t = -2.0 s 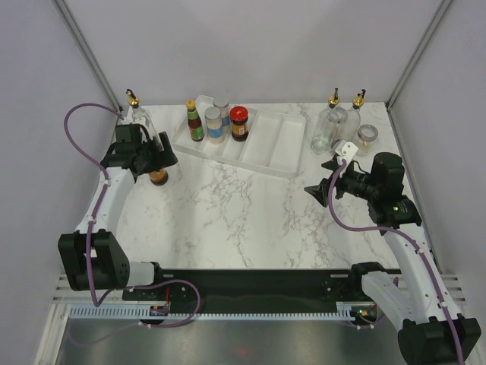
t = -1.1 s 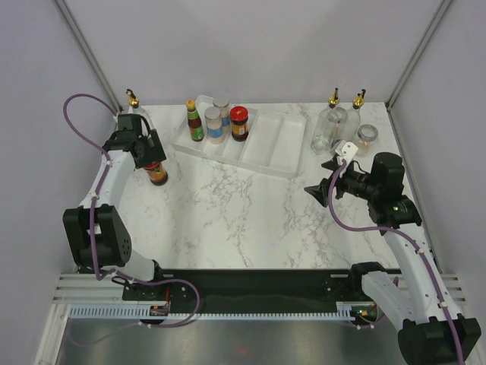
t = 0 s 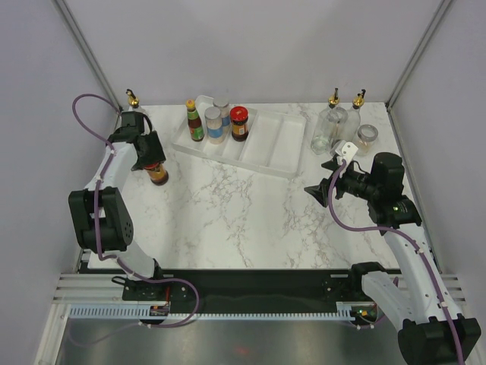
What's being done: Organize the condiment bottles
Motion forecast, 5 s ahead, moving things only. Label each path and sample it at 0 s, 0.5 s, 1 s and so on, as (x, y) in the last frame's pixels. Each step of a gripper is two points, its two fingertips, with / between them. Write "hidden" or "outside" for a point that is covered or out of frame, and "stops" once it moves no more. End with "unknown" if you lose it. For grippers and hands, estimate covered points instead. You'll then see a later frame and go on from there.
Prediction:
red-lidded sauce jar: (156, 172) (188, 157) (216, 140) (228, 137) (232, 141) stops
robot's left gripper: (145, 167)/(162, 162) (172, 157)/(190, 153) (203, 133)/(220, 132) (216, 129)/(234, 129) (221, 136)/(238, 137) (223, 122)/(247, 124) (194, 141)/(221, 144) (172, 179)/(199, 182) (169, 181)/(196, 185) stops
robot's right gripper: (305, 188)/(321, 165) (305, 188)/(321, 165) (305, 187)/(321, 165) (306, 187)/(321, 165) (306, 187)/(322, 165) (306, 186)/(322, 164) (314, 180)/(333, 161) (332, 169)/(355, 158) (345, 144)/(371, 139) (349, 119)/(375, 116) (350, 111)/(375, 109)

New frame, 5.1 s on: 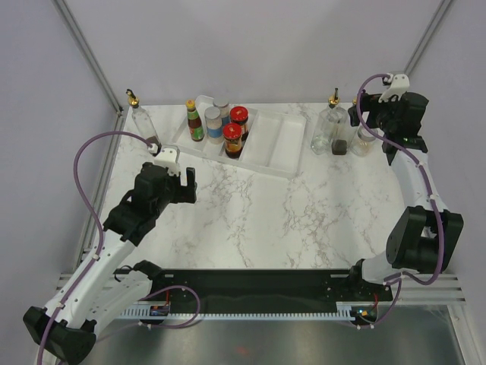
gold-spout glass bottle with dark contents: (348, 126) (348, 126) (348, 126) (348, 126) (348, 126) (352, 131) (345, 146) (321, 158) (285, 137) (270, 111) (268, 108)
robot's right gripper: (350, 110)/(376, 107) (348, 108)/(373, 106) (345, 108)/(370, 106) (343, 105)/(366, 102) (348, 104)/(358, 103) (351, 109)/(362, 107) (346, 125)/(356, 122) (318, 134)/(328, 130) (284, 118)/(292, 113) (264, 89)/(273, 85) (260, 89)/(268, 84)

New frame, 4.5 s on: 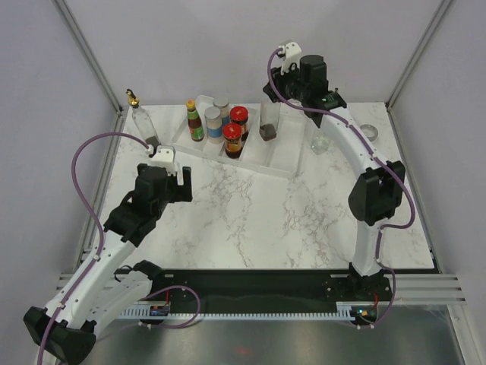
robot's left gripper: (160, 180)/(189, 182) (160, 181)/(188, 182) (160, 181)/(188, 182) (160, 178)/(177, 175) (148, 156)/(166, 150) (132, 126)/(154, 114) (128, 116)/(148, 104) (128, 127)/(145, 113) (124, 112)/(140, 97) (127, 123)/(146, 108) (131, 121)/(151, 108)
robot's right gripper: (264, 89)/(273, 84) (260, 89)/(268, 84) (259, 91)/(280, 80) (277, 112)/(301, 95) (290, 183)/(307, 161) (294, 186)/(311, 165) (293, 190)/(309, 168) (293, 191)/(308, 170) (292, 193)/(306, 172) stops

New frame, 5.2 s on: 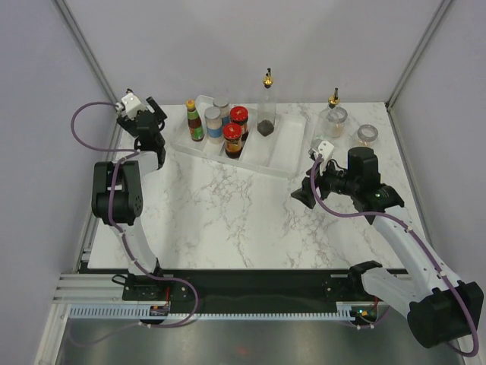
gold-spout glass bottle with dark contents: (144, 125) (144, 125) (144, 125) (144, 125) (144, 125) (143, 123) (142, 128) (156, 145) (192, 154) (235, 138) (259, 121)
robot's left gripper: (132, 118)/(152, 105) (129, 115)/(148, 102) (130, 117)/(148, 105) (131, 132)/(151, 121) (131, 130)/(152, 120) (137, 127)/(154, 119) (138, 125)/(151, 120) (147, 148)/(162, 142) (181, 156)/(197, 154) (241, 133)/(256, 136) (258, 116)/(272, 120)
robot's right gripper: (291, 194)/(305, 173) (292, 194)/(306, 173) (292, 193)/(306, 173) (293, 192)/(307, 171) (294, 191)/(309, 168) (294, 191)/(308, 169) (294, 192)/(308, 170) (296, 189)/(312, 166) (306, 178)/(326, 160) (312, 171)/(335, 155) (314, 170)/(338, 155)

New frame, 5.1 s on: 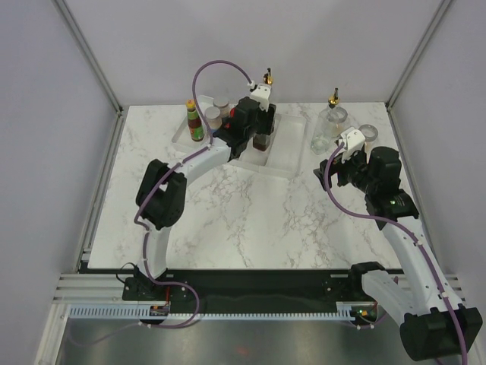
robot's left gripper: (258, 115)/(273, 119) (257, 118)/(271, 123) (252, 121)/(272, 127) (249, 113)/(272, 120) (230, 111)/(256, 121) (179, 154)/(207, 164) (162, 179)/(191, 186) (161, 180)/(190, 187) stops
robot's right gripper: (315, 170)/(338, 155) (315, 169)/(338, 154) (315, 170)/(338, 154) (315, 170)/(339, 154) (321, 171)/(344, 156) (322, 171)/(344, 156) (331, 146)/(353, 134) (323, 131)/(342, 124) (320, 122)/(339, 115) (317, 123)/(334, 116) (320, 123)/(333, 118)

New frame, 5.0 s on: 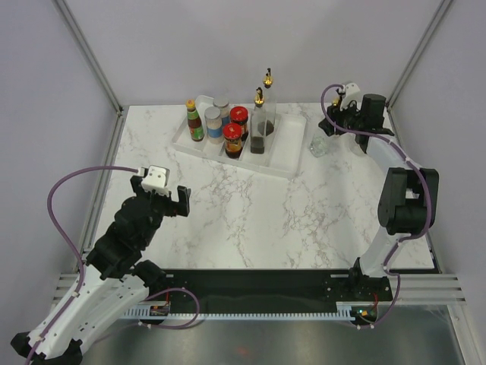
clear gold-spout glass bottle: (326, 129) (327, 133) (285, 141) (258, 138) (253, 136) (253, 135) (257, 135) stops
robot's right gripper: (321, 124)/(333, 119) (319, 130)/(332, 123) (267, 140)/(278, 129) (249, 134)/(259, 124) (245, 133)/(256, 123) (245, 135)/(255, 125) (249, 135)/(266, 119) (262, 133)/(280, 115) (302, 129)/(324, 117) (355, 132)/(379, 131) (360, 124)/(382, 121)

